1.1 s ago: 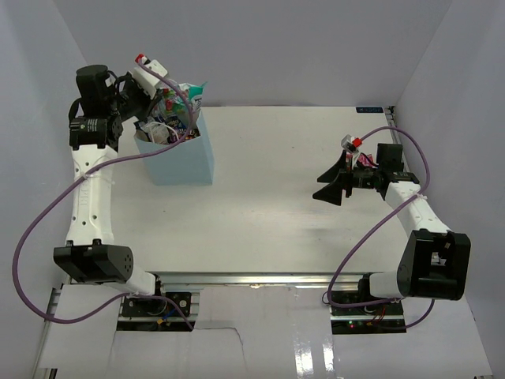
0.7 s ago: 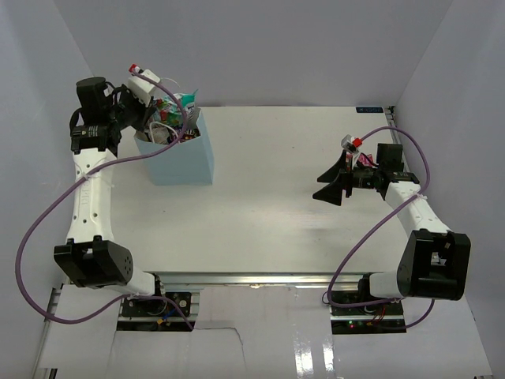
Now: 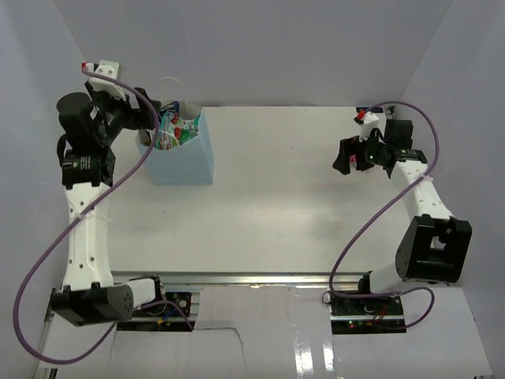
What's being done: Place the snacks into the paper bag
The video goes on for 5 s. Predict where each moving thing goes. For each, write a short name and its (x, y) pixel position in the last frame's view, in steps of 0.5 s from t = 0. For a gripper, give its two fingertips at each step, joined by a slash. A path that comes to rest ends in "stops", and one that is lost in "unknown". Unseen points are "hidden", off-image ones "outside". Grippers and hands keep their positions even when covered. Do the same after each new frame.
small red snack packet: (360, 160) (360, 160) (360, 160) hidden hidden (296, 187) (252, 217) (237, 224) (230, 221) (216, 162) (200, 124)
robot's left gripper: (129, 96)/(159, 102) (153, 191)/(176, 188) (178, 213)/(191, 202) (186, 217)/(195, 205) (189, 217)/(197, 205) (200, 221)/(207, 206) (228, 228)/(239, 211) (231, 231)/(240, 214) (231, 225)/(233, 221) (208, 164)/(213, 162) (179, 103)/(184, 101)
robot's right gripper: (334, 165)/(355, 158) (351, 157)/(364, 142) (356, 178)/(363, 163) (356, 169)/(358, 162) (346, 169)/(347, 168) (298, 201)/(298, 200) (257, 230)/(257, 230) (246, 230)/(246, 230) (244, 239)/(241, 221) (278, 210)/(281, 187) (283, 215)/(287, 193)

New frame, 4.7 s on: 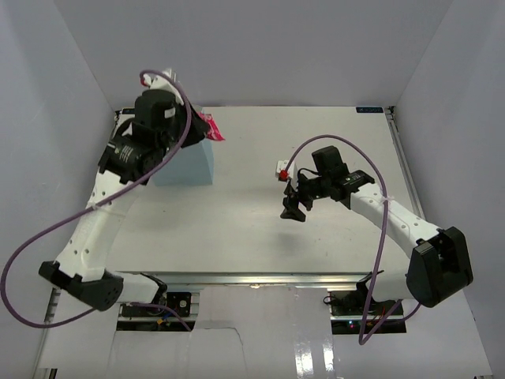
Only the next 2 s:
small red snack packet: (210, 127) (196, 123) (184, 120) (186, 123) (187, 124)
robot's left gripper: (202, 127)/(207, 125) (181, 106)/(186, 105) (176, 111)/(190, 108) (164, 105)/(186, 101) (169, 144)/(193, 141)
robot's right gripper: (280, 216)/(284, 194) (284, 215)/(289, 193) (286, 214)/(291, 193) (286, 212)/(292, 191) (292, 189)/(304, 170)

